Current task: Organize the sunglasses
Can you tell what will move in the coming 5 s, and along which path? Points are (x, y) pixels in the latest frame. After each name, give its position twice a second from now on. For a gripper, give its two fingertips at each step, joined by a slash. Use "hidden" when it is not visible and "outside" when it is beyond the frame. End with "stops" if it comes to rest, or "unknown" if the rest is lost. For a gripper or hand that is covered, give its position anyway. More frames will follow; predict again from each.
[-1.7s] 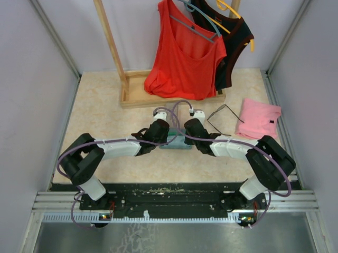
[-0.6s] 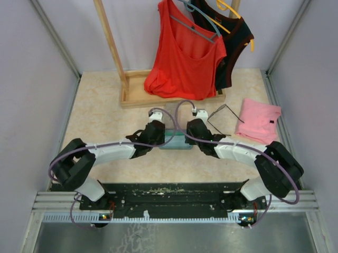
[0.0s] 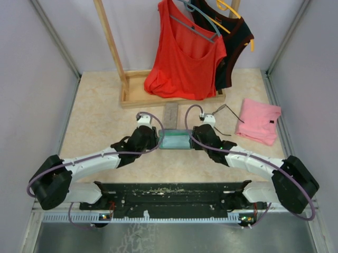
thin-framed sunglasses: (222, 116) (222, 116) (222, 116) (222, 116) (222, 116) (222, 116) (222, 116) (222, 116) (222, 116) (221, 116) (209, 125)
robot's left gripper: (151, 138)/(158, 138) (148, 130)/(156, 130) (144, 127)/(152, 126) (142, 131)/(150, 131) (143, 132)/(151, 132) stops
robot's right gripper: (190, 140)/(195, 140) (199, 145)/(204, 145) (211, 133)/(216, 134) (221, 123)/(225, 126) (216, 121)/(220, 123) (223, 118)/(227, 121) (232, 105)/(236, 108) (235, 103)/(237, 105) (232, 101)/(235, 103) (229, 109)/(231, 110) (224, 124)/(227, 126)

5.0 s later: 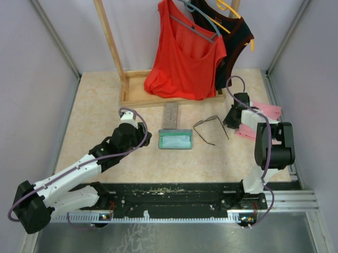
thin-framed sunglasses: (209, 126) (209, 126) (209, 126) (212, 122) (215, 117) (204, 109) (206, 109) (207, 109) (206, 109) (204, 109) (188, 116)
robot's left gripper: (142, 134)/(150, 134) (142, 134)/(150, 134) (142, 134)/(150, 134) (142, 134)/(150, 134) (143, 127)/(152, 128) (169, 119)/(181, 122) (180, 114)/(196, 117) (184, 108)/(199, 110) (187, 109)/(197, 110) (192, 107)/(192, 107) (183, 106)/(183, 106)
robot's right gripper: (225, 124)/(228, 126) (222, 118)/(227, 120) (217, 121)/(221, 121) (220, 121)/(220, 121) (228, 111)/(228, 111) (221, 101)/(221, 101) (223, 103)/(224, 103) (224, 102)/(225, 102) (225, 102)/(225, 102) (223, 103)/(226, 103) (216, 103)/(223, 104)

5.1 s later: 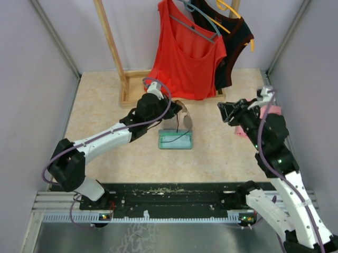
thin-framed sunglasses: (183, 119) (167, 118) (162, 119) (160, 119) (158, 119) (155, 126) (158, 137) (156, 136) (150, 137) stops
robot's left gripper: (181, 107)/(181, 107) (174, 104)/(174, 104) (172, 104)/(172, 104) (171, 103)/(171, 103) (167, 103)/(167, 103) (165, 116)/(165, 116) (165, 128)/(165, 128) (158, 114)/(158, 114) (155, 122)/(155, 122) (155, 126)/(155, 126) (155, 126)/(155, 126)
robot's right gripper: (219, 102)/(225, 102) (216, 105)/(223, 102) (196, 108)/(200, 104) (180, 120)/(182, 115) (185, 116)/(187, 113) (186, 118)/(189, 118) (181, 123)/(183, 125) (183, 130)/(185, 126) (167, 137)/(167, 128) (157, 141)/(157, 134) (155, 142)/(154, 139)

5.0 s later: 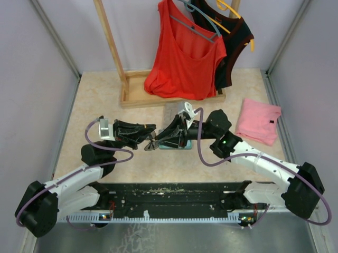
thin-framed sunglasses: (150, 139) (149, 141) (153, 132) (165, 119) (164, 127) (160, 134) (154, 139) (150, 141) (149, 140) (147, 140) (142, 135)
robot's left gripper: (155, 126)/(155, 126) (154, 125)/(155, 126) (148, 122)/(150, 133) (135, 111)/(141, 118) (137, 118)/(146, 118) (146, 121)/(156, 120) (156, 122)/(163, 120) (160, 119)/(161, 119) (160, 118)/(160, 118) (155, 116)/(155, 116) (143, 109)/(143, 109)
robot's right gripper: (154, 142)/(154, 139) (154, 141)/(154, 140) (158, 131)/(158, 131) (170, 125)/(170, 125) (169, 132)/(170, 132) (162, 142)/(162, 142) (156, 146)/(156, 146) (151, 148)/(151, 148) (154, 152)/(150, 143) (158, 153)/(160, 139) (165, 137)/(174, 133)

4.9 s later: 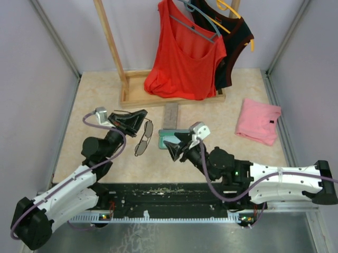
thin-framed sunglasses: (143, 135) (137, 131) (135, 129) (134, 129) (134, 129) (134, 129) (134, 129) (134, 128) (143, 124) (168, 119) (192, 128)
robot's left gripper: (145, 110)/(145, 110) (134, 104)/(134, 104) (132, 104)/(132, 104) (131, 104)/(131, 104) (130, 104)/(130, 104) (130, 104)/(130, 104) (131, 104)/(131, 104) (130, 104)/(130, 104) (125, 102)/(133, 108) (121, 107)/(129, 110) (138, 111)/(148, 114)
robot's right gripper: (165, 140)/(174, 133) (149, 134)/(156, 134) (138, 133)/(143, 132) (138, 132)/(142, 132) (138, 132)/(141, 132) (138, 132)/(141, 131) (139, 130)/(141, 130) (139, 130)/(140, 130) (142, 127)/(142, 127) (179, 116)/(179, 116) (198, 127)/(198, 127)

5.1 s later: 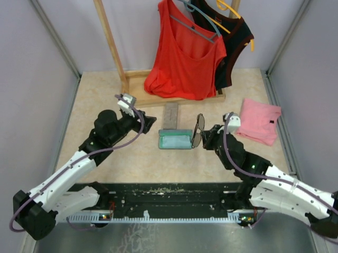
thin-framed sunglasses: (198, 131) (202, 134) (204, 137) (205, 140) (205, 141) (204, 141) (204, 142) (200, 143) (193, 144) (187, 146) (180, 147)
teal glasses case: (175, 139) (175, 139) (175, 139) (175, 139) (175, 139) (175, 139) (176, 141) (175, 144) (172, 146) (170, 148) (169, 149)
robot's left gripper: (146, 113)/(156, 118) (167, 122)/(171, 135) (177, 128)/(177, 140) (178, 128)/(178, 139) (178, 130)/(178, 136) (177, 131)/(178, 134) (174, 129)/(176, 131) (170, 137)/(173, 139) (159, 141)/(162, 141) (158, 143)/(165, 143) (159, 142)/(167, 142)
robot's right gripper: (202, 131)/(202, 131) (208, 132)/(208, 132) (209, 136)/(209, 136) (209, 139)/(209, 140) (209, 140)/(209, 140) (209, 140)/(209, 140) (208, 141)/(209, 141) (207, 141)/(207, 141) (203, 142)/(203, 142) (190, 146)/(190, 146) (180, 143)/(181, 143)

